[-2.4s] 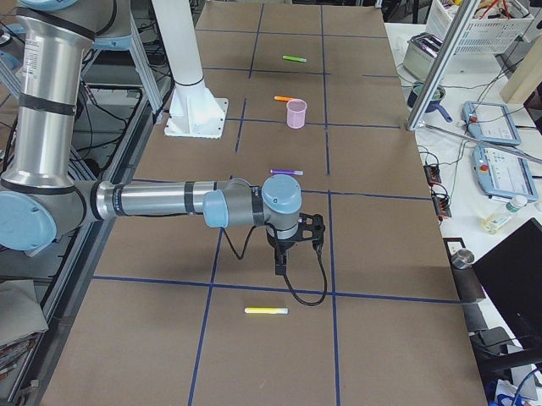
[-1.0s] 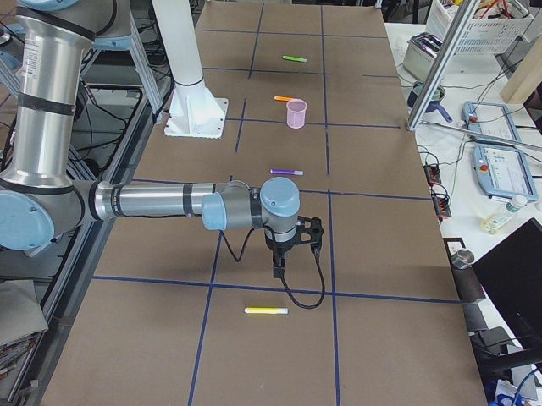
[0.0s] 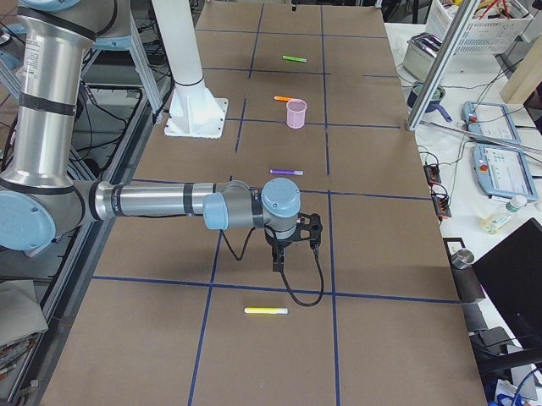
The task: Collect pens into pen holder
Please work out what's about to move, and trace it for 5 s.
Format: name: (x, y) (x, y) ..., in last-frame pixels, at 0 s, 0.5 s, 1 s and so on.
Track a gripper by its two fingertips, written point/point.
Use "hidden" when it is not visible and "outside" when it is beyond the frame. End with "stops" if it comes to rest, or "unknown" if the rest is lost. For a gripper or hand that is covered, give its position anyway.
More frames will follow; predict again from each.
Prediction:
green pen: (294, 58) (294, 58) (294, 58) (294, 58) (294, 58) (295, 60) (298, 63) (300, 66) (300, 75) (297, 89) (297, 99)
robot's left gripper: (297, 7)/(293, 13) (298, 36)/(293, 42) (298, 49)/(293, 57) (299, 53)/(295, 60) (299, 55)/(295, 62) (298, 60)/(297, 61) (304, 61)/(303, 62) (305, 63)/(304, 64) (303, 77)/(301, 78) (298, 88)/(296, 90) (301, 94)/(300, 96)
robot's right gripper: (280, 237)/(279, 265) (280, 234)/(279, 262) (280, 233)/(279, 261) (282, 231)/(281, 260) (282, 232)/(281, 260) (281, 232)/(280, 260) (281, 231)/(280, 260) (283, 228)/(282, 257) (286, 225)/(288, 253) stops

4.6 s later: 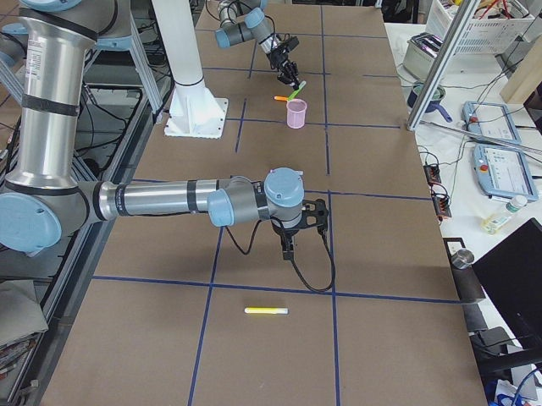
green pen: (296, 91) (297, 101) (297, 110) stops
yellow pen: (266, 310) (266, 310) (266, 310) (266, 310) (266, 310) (266, 310) (266, 310) (266, 309) (266, 308) (277, 276) (291, 235)
robot's left gripper: (298, 90)/(297, 92) (302, 95)/(301, 97) (306, 93)/(303, 97) (313, 84)/(307, 92) (319, 72)/(314, 79) (320, 59)/(315, 66) (319, 54)/(314, 61) (318, 53)/(313, 60) (318, 52)/(313, 59) (319, 51)/(314, 58) (319, 42)/(313, 50)
robot's right gripper: (287, 225)/(288, 253) (287, 225)/(288, 253) (286, 226)/(288, 254) (282, 242)/(282, 270) (271, 278)/(271, 306) (269, 297)/(267, 324) (276, 299)/(274, 322) (273, 300)/(272, 318) (272, 306)/(271, 312) (276, 291)/(276, 296) (296, 235)/(297, 240)

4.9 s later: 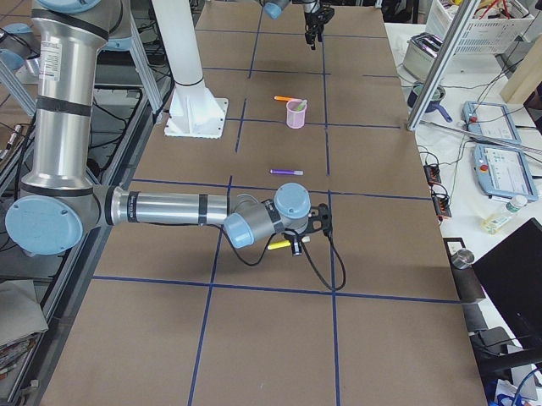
yellow pen: (289, 243) (310, 181) (315, 128) (310, 112) (305, 98) (300, 105) hidden hidden hidden hidden hidden
robot's left gripper: (319, 44)/(313, 51) (320, 30)/(313, 38) (320, 26)/(312, 35) (320, 25)/(312, 34) (321, 23)/(313, 33) (321, 23)/(313, 33) (320, 37)/(314, 47) (306, 66)/(301, 74) (292, 82)/(289, 91) (293, 90)/(290, 98) (293, 94)/(290, 101)
robot's right gripper: (294, 241)/(294, 246) (315, 180)/(316, 184) (321, 123)/(322, 127) (314, 100)/(314, 104) (309, 92)/(309, 96) (305, 92)/(305, 100) (302, 87)/(303, 106) (309, 100)/(309, 120) (317, 117)/(315, 139) (318, 129)/(316, 151) (318, 130)/(315, 153)

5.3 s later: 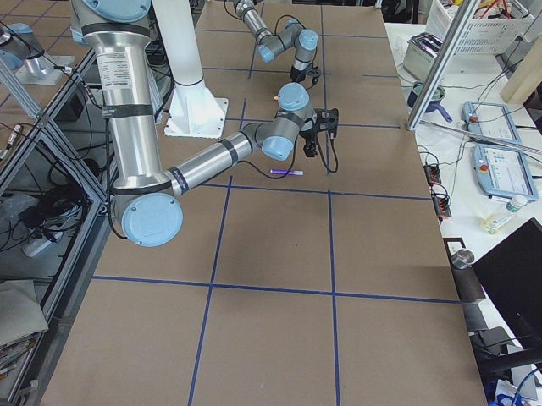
orange pen: (287, 99) hidden hidden hidden hidden (300, 88) (299, 94) (298, 105) (297, 110) stops
robot's left gripper: (291, 96)/(288, 103) (289, 100)/(288, 104) (291, 100)/(290, 102) (305, 86)/(304, 88) (305, 85)/(304, 87) (301, 87)/(301, 89) (303, 93)/(302, 95) (304, 92)/(302, 99) (308, 83)/(303, 93) (309, 73)/(304, 82) (309, 71)/(303, 80)
robot's right gripper: (318, 131)/(315, 154) (317, 131)/(315, 154) (318, 131)/(315, 154) (319, 131)/(316, 153) (319, 131)/(316, 154) (319, 132)/(316, 155) (319, 133)/(316, 156) (318, 136)/(315, 158) (302, 147)/(299, 167) (285, 157)/(281, 174) (287, 163)/(285, 179)

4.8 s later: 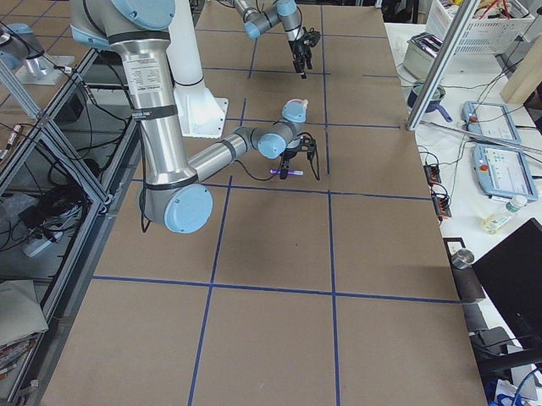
purple pen: (286, 172) (286, 172) (286, 172) (291, 163) (296, 153) (298, 130) (298, 98) (298, 100) (297, 107) stops
robot's left gripper: (309, 71)/(303, 80) (309, 71)/(303, 80) (309, 71)/(303, 80) (309, 71)/(303, 80) (309, 70)/(303, 79) (307, 66)/(301, 75) (307, 63)/(301, 73) (307, 62)/(300, 71) (306, 61)/(299, 70) (306, 60)/(300, 70) (316, 47)/(308, 58)
robot's right gripper: (285, 162)/(283, 178) (288, 162)/(286, 178) (287, 165)/(285, 178) (288, 169)/(286, 177) (293, 165)/(292, 168) (301, 124)/(301, 127) (300, 96)/(300, 99) (301, 91)/(301, 93) (301, 92)/(301, 95) (297, 83)/(298, 93) (302, 88)/(307, 102)

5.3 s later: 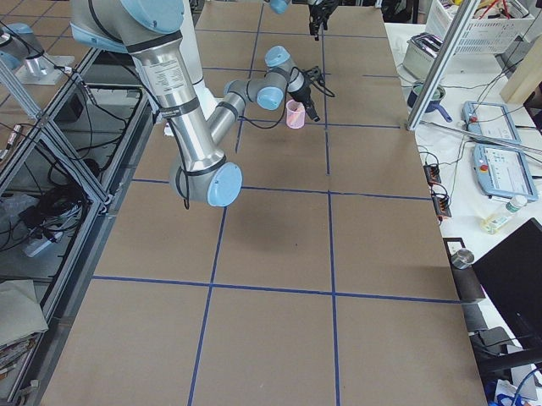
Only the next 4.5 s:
robot's left gripper: (324, 32)/(316, 42) outside/(322, 5) outside outside outside outside stops
robot's right gripper: (312, 106)/(318, 120) (333, 150)/(340, 168) (348, 192)/(357, 215) (346, 212)/(355, 238) (340, 220)/(347, 247) (329, 230)/(334, 257) (323, 231)/(328, 258) (320, 233)/(324, 261) stops

